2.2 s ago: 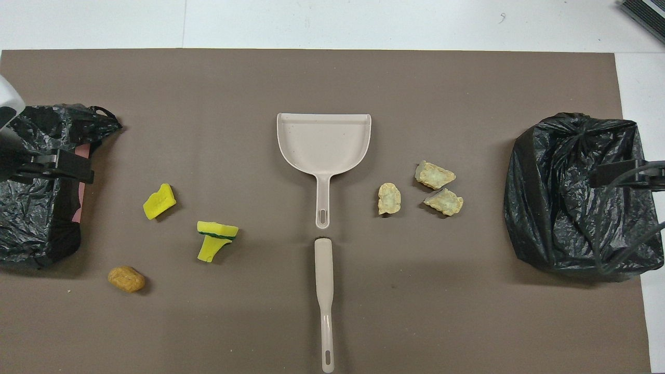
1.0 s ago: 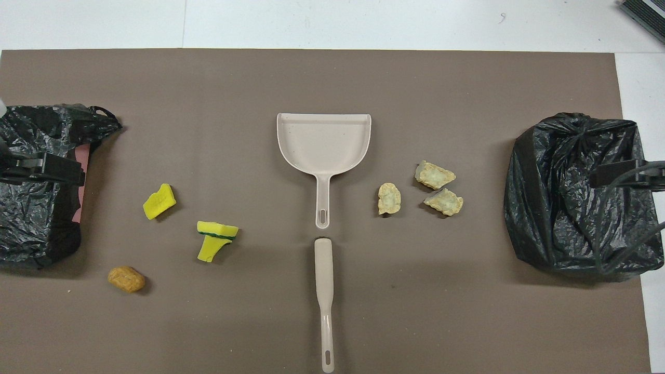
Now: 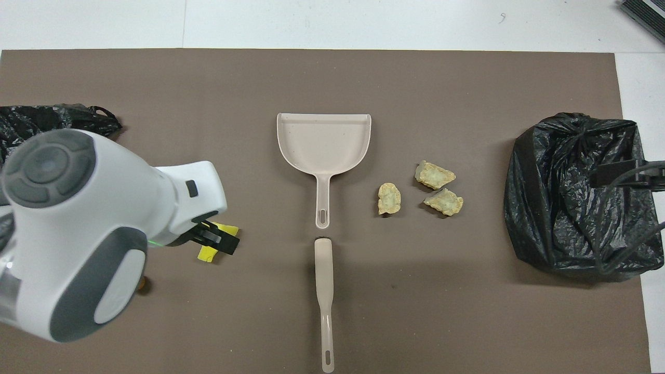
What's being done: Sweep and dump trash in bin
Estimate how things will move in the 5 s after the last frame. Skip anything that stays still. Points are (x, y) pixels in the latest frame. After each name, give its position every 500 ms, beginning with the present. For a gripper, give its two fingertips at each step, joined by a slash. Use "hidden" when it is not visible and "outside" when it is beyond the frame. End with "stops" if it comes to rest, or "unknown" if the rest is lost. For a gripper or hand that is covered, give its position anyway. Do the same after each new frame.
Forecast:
beige hand brush: (325, 303) (325, 303) (325, 303) (325, 303) (325, 303) (304, 293) (251, 281) (191, 285) (132, 290) (116, 299) (133, 299)
brown nugget: (127, 278) hidden (127, 278) (127, 278) (127, 278) (127, 278) (127, 278) (127, 278) (127, 278) (127, 278) (143, 270)
robot's left gripper: (224, 239)/(180, 219) (286, 280)/(248, 257) (339, 318)/(301, 301) (350, 327)/(313, 317) (334, 322)/(323, 320) (309, 313)/(298, 312) (259, 285)/(247, 287) (193, 274)/(180, 277) (141, 293)/(127, 298) (113, 325)/(100, 331) (143, 312)/(131, 317)
robot's right gripper: (653, 184)/(595, 180) (653, 184)/(595, 180) (653, 187)/(595, 183) (654, 188)/(595, 184) (653, 189)/(595, 185) (642, 188)/(584, 186) (551, 205)/(498, 209) (450, 208)/(405, 210) (366, 209)/(327, 207) (346, 207)/(308, 205) (335, 210)/(317, 210)

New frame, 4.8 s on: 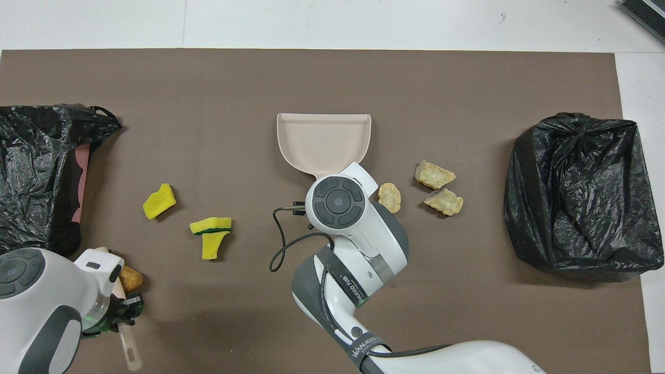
beige dustpan: (323, 156) (324, 156) (320, 148) (320, 147) (320, 147) (320, 146) (313, 148) (304, 159) (309, 200) (310, 225) (310, 225)
beige hand brush: (117, 308) (164, 281) (190, 252) (155, 234) (120, 216) (129, 227) (149, 249) (161, 256) (178, 264) (201, 271) (242, 277)
small yellow sponge piece: (159, 202) (159, 202) (159, 202) (159, 202) (159, 202) (160, 203) (176, 214) (185, 220) (198, 225) (221, 232) (263, 235)
yellow and green sponge piece: (212, 236) (213, 235) (233, 225) (233, 225) (233, 225) (233, 225) (233, 225) (233, 225) (241, 228) (258, 233) (292, 234)
brown nugget: (127, 278) (174, 253) (208, 228) (207, 227) (206, 227) (206, 226) (206, 226) (207, 226) (217, 230) (237, 240) (275, 249)
robot's left gripper: (129, 320)/(117, 326) (177, 295)/(166, 299) (200, 268)/(188, 271) (154, 252)/(142, 253) (121, 234)/(110, 234) (134, 245)/(123, 245) (158, 269)/(147, 269) (167, 272)/(156, 273) (194, 282)/(183, 284) (201, 286)/(190, 287) (253, 294)/(242, 294)
robot's right gripper: (340, 210)/(312, 210) (330, 207)/(321, 207) (346, 209)/(343, 210) (355, 226)/(345, 230) (359, 205)/(330, 216) (356, 192)/(330, 201) (346, 193)/(334, 198) (359, 196)/(350, 206) (376, 216)/(372, 229) (370, 231)/(367, 244) (368, 232)/(366, 245)

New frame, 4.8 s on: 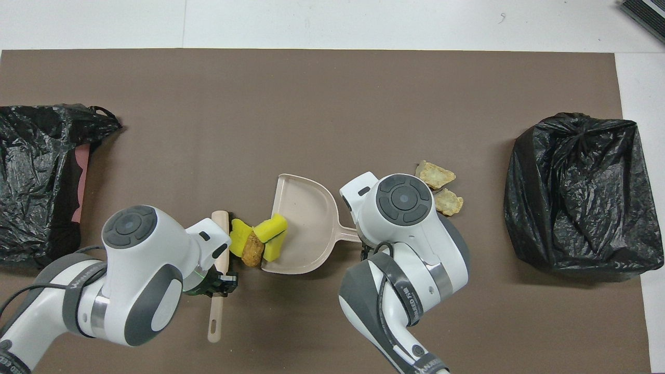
beige dustpan: (310, 225) (310, 225) (313, 220) (317, 214) (320, 213) (319, 220) (319, 220) (318, 218) (348, 192) (431, 163) (556, 163)
beige hand brush: (217, 275) (269, 278) (243, 266) (223, 259) (237, 263) (274, 269) (280, 262) (250, 255) (249, 279) (269, 306) (284, 317)
small yellow sponge piece: (240, 236) (288, 235) (275, 227) (265, 220) (273, 217) (289, 216) (299, 214) (293, 214) (325, 186) (405, 157) (520, 161)
yellow and green sponge piece: (271, 236) (314, 231) (320, 224) (324, 219) (327, 219) (323, 224) (324, 222) (324, 220) (358, 196) (441, 170) (561, 171)
brown nugget: (253, 248) (299, 250) (304, 245) (306, 239) (308, 239) (306, 246) (308, 245) (309, 244) (338, 219) (415, 192) (532, 194)
robot's left gripper: (223, 290)/(212, 291) (278, 296)/(267, 296) (247, 275)/(236, 276) (227, 275)/(215, 276) (238, 278)/(227, 279) (290, 288)/(279, 288) (290, 278)/(279, 279) (256, 268)/(245, 270) (246, 292)/(235, 294) (286, 331)/(274, 333) (293, 334)/(281, 336)
robot's right gripper: (369, 231)/(367, 244) (368, 232)/(366, 245) (368, 232)/(366, 245) (379, 222)/(376, 235) (380, 224)/(377, 237) (375, 229)/(372, 242) (375, 229)/(372, 242) (375, 229)/(373, 242) (410, 209)/(405, 222) (500, 185)/(493, 199) (651, 192)/(646, 207)

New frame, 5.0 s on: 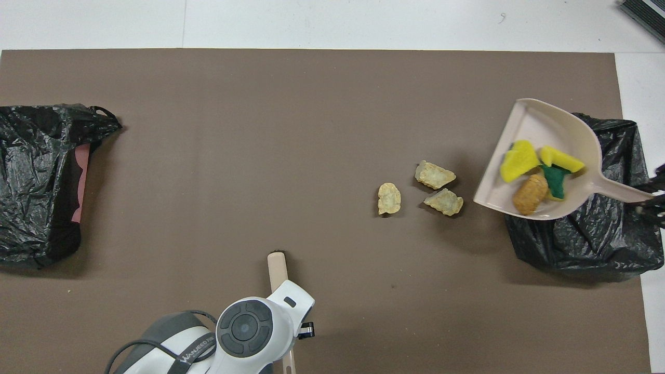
beige dustpan: (554, 162) (638, 189) (642, 209) (648, 202) (655, 195) (646, 204) (600, 184) (524, 152) (433, 136) (348, 136) (298, 139)
small yellow sponge piece: (519, 160) (608, 200) (594, 222) (592, 216) (590, 211) (589, 211) hidden hidden (589, 209) stops
yellow and green sponge piece: (559, 170) (650, 192) (645, 209) (647, 216) (637, 226) (632, 239) (618, 242) (612, 243) stops
brown nugget: (530, 193) (623, 221) (596, 250) (601, 240) (604, 233) (604, 232) (604, 229) hidden (604, 229) stops
robot's left gripper: (293, 334)/(281, 336) (300, 312)/(262, 322) (276, 242)/(236, 251) (209, 183)/(168, 185) (137, 163)/(91, 165) (84, 166)/(30, 172) (68, 181)/(9, 186) (68, 187)/(9, 189) (68, 189)/(10, 189) (72, 192)/(14, 191) (77, 191)/(21, 190)
robot's right gripper: (647, 192)/(642, 207) outside outside outside outside outside outside (616, 170)/(608, 187) (476, 190)/(462, 199) (355, 195)/(341, 197) (296, 188)/(283, 187)

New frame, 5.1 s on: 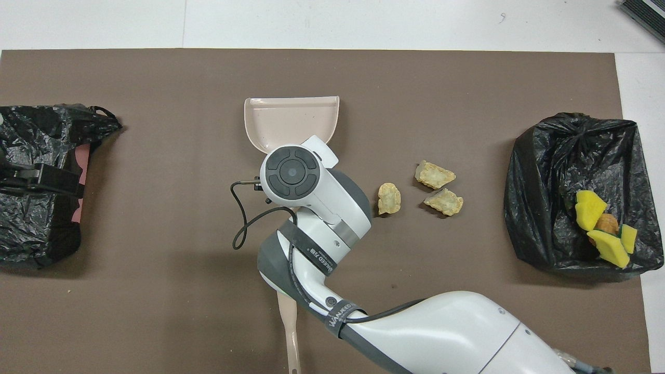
beige dustpan: (291, 139) (290, 140) (290, 140) (290, 140) (290, 140) (290, 139) (275, 122) (251, 116) (230, 129) (253, 168) (298, 197)
beige hand brush: (289, 317) (289, 317) (289, 317) (289, 317) (289, 317) (290, 319) (294, 315) (340, 279) (414, 233) (472, 211) (459, 217)
pale pastry piece: (434, 175) (434, 175) (434, 175) (434, 175) (434, 175) (434, 175) (434, 175) (434, 175) (434, 175) (434, 175) (417, 175)
pale pastry piece: (444, 202) (444, 202) (444, 202) (444, 202) (444, 202) (444, 202) (444, 202) (444, 202) (444, 202) (444, 202) (427, 206)
robot's left gripper: (78, 191)/(21, 190) (96, 191)/(41, 187) (154, 182)/(108, 175) (222, 174)/(183, 166) (290, 181)/(251, 177) (293, 180)/(273, 180) (276, 168)/(264, 168) (226, 156)/(214, 151) (174, 162)/(167, 152) (190, 177)/(189, 164) (243, 208)/(242, 195)
robot's right gripper: (295, 187)/(281, 186) (295, 188)/(273, 188) (317, 225)/(275, 228) (315, 313)/(273, 321) (317, 329)/(279, 338) (308, 335)/(290, 340) (305, 331)/(294, 334) (332, 307)/(321, 309) (424, 243)/(412, 244) (503, 216)/(492, 218) (472, 225)/(462, 229)

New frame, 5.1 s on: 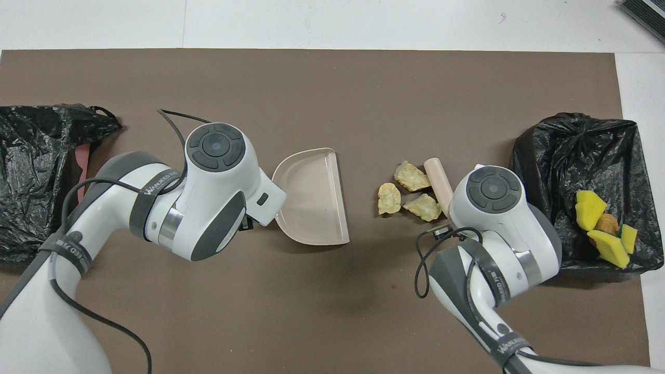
beige dustpan: (302, 198) (310, 200) (314, 198) (278, 175) (240, 158) (187, 157) (104, 166) (19, 174) (3, 171) hidden hidden
beige hand brush: (452, 218) (397, 233) (346, 239) (351, 252) (339, 283) (319, 315) stops
pale pastry piece: (389, 198) (352, 198) (309, 198) (272, 175) (233, 158) (182, 154) (101, 162) (19, 170) hidden (2, 183) hidden
pale pastry piece: (412, 176) (366, 177) (323, 170) (286, 151) (250, 135) (202, 131) (124, 139) (32, 148) (10, 160) (34, 177) (34, 177)
pale pastry piece: (423, 207) (368, 220) (316, 225) (280, 201) (241, 184) (186, 183) (101, 192) (19, 203) hidden (30, 214) (30, 214)
robot's left gripper: (247, 211)/(245, 198) (256, 218)/(254, 205) (264, 217)/(261, 205) (232, 197)/(230, 185) (178, 169)/(176, 156) (124, 163)/(124, 149) (27, 169)/(30, 154) outside outside outside outside
robot's right gripper: (464, 228)/(454, 231) (404, 246)/(394, 248) (353, 255)/(343, 257) (371, 260)/(359, 260) (340, 316)/(327, 316) (327, 337)/(316, 337) (325, 333)/(313, 334) (336, 305)/(298, 308) (370, 237)/(330, 234) (430, 185)/(388, 185) (497, 152)/(452, 148)

